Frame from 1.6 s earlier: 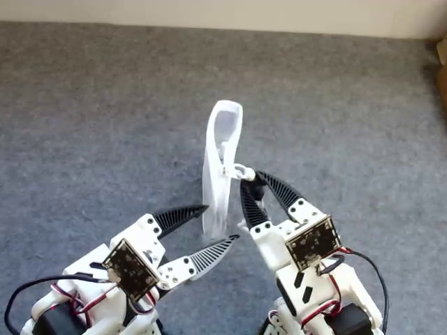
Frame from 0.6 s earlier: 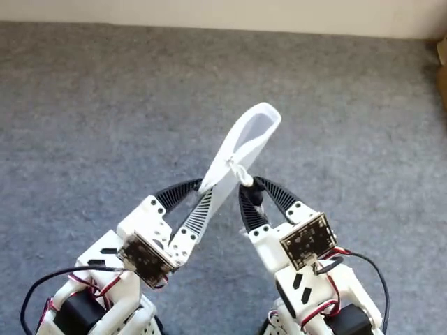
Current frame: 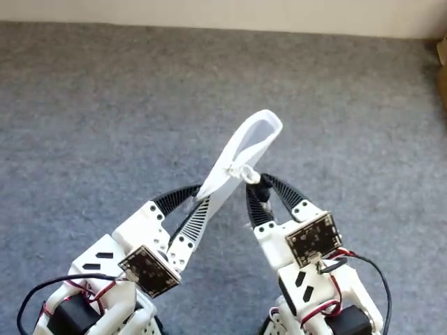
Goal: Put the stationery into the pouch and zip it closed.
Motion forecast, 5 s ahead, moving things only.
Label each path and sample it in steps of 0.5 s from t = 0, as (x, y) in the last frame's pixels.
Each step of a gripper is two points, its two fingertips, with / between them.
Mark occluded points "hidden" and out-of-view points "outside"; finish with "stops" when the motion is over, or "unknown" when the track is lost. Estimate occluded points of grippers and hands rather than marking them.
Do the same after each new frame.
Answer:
translucent mesh zip pouch with stationery: (236, 166) (250, 162) (263, 158) (270, 157) (249, 168) (234, 172) (224, 170) (243, 176) (253, 181) stops
coiled white cable with black strap: (261, 200) (288, 190) (314, 179) (329, 175) (299, 192) (278, 207) (264, 219) (270, 226) (239, 233) (234, 224) (234, 226)
left gripper: (203, 185)/(211, 195) (201, 186)/(207, 194) (200, 188)/(203, 193) (199, 190)/(204, 196) (202, 193)/(225, 213) (205, 191)/(233, 212) (209, 186)/(231, 200) (205, 181)/(215, 187) (212, 195)/(220, 207) stops
right gripper: (248, 182)/(261, 173) (278, 169)/(292, 163) (307, 155)/(322, 153) (324, 148)/(339, 147) (286, 166)/(300, 161) (259, 182)/(273, 175) (240, 197)/(253, 188) (246, 203)/(258, 194) (223, 214)/(235, 213) (261, 206)/(281, 190) (241, 214)/(268, 188)

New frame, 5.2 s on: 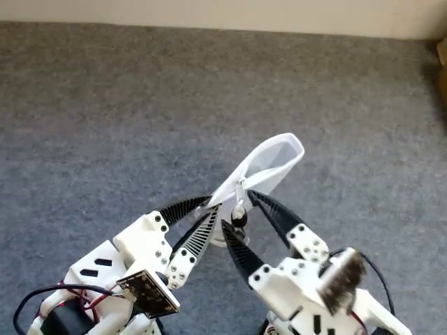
coiled white cable with black strap: (234, 225) (233, 225) (229, 225) (245, 217) (241, 224) (235, 227) (234, 225) (232, 224) (238, 217) (258, 220) (245, 223)
right gripper: (222, 219)/(247, 190) (233, 205)/(249, 188) (228, 204)/(244, 198) (244, 188)/(255, 181) (274, 160)/(282, 155) (277, 173)/(297, 161) (254, 196)/(279, 178) (230, 204)/(249, 186) (245, 188)/(254, 181) (271, 159)/(278, 156) (294, 147)/(300, 146)

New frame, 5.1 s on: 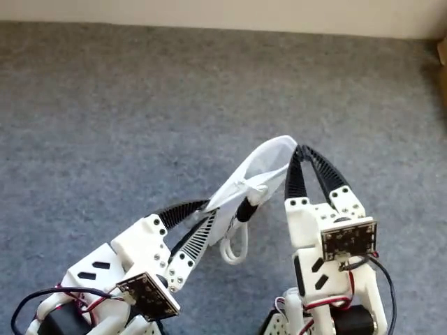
translucent mesh zip pouch with stationery: (248, 186) (250, 187) (248, 185) (249, 186) (252, 188) (251, 187) (249, 189) (248, 189) (249, 190) (242, 187) (223, 178)
coiled white cable with black strap: (241, 224) (254, 221) (260, 217) (264, 218) (270, 224) (280, 224) (301, 203) (320, 173) (328, 165) (310, 160) (270, 150)
left gripper: (211, 200)/(219, 208) (210, 200)/(219, 208) (209, 199)/(217, 206) (210, 200)/(218, 207) (214, 202)/(222, 213) (219, 202)/(224, 219) (221, 204)/(224, 223) (220, 204)/(223, 223) (220, 205)/(224, 224) (212, 198)/(217, 214) (188, 181)/(203, 192)
right gripper: (298, 145)/(304, 144) (265, 203)/(298, 185) (249, 197)/(273, 185) (241, 198)/(259, 189) (245, 204)/(264, 195) (256, 206)/(276, 194) (276, 179)/(294, 169) (304, 148)/(322, 141) (313, 147)/(332, 140) (309, 155)/(335, 148) (298, 161)/(334, 157)

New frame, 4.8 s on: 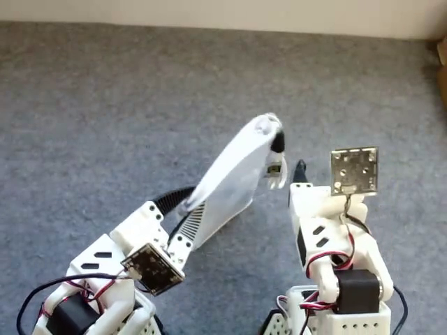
translucent mesh zip pouch with stationery: (230, 180) (214, 175) (198, 170) (178, 175) (156, 183) (145, 191) stops
coiled white cable with black strap: (277, 155) (260, 144) (243, 132) (213, 130) (180, 130) (64, 174) stops
left gripper: (198, 186)/(207, 200) (172, 172)/(198, 181) (146, 158)/(190, 162) (119, 143)/(164, 144) (93, 127)/(133, 125) (84, 141)/(115, 142) (108, 154)/(119, 155) (121, 170)/(125, 170) (127, 187)/(131, 187) (133, 204)/(137, 204) (134, 219)/(138, 219)
right gripper: (301, 159)/(337, 156) (293, 163)/(329, 158) (286, 167)/(321, 159) (273, 172)/(306, 162) (260, 177)/(288, 165) (260, 178)/(283, 167) (277, 173)/(288, 169) (282, 178)/(288, 177) (279, 188)/(284, 187) (275, 198)/(281, 198) (275, 223)/(281, 223)

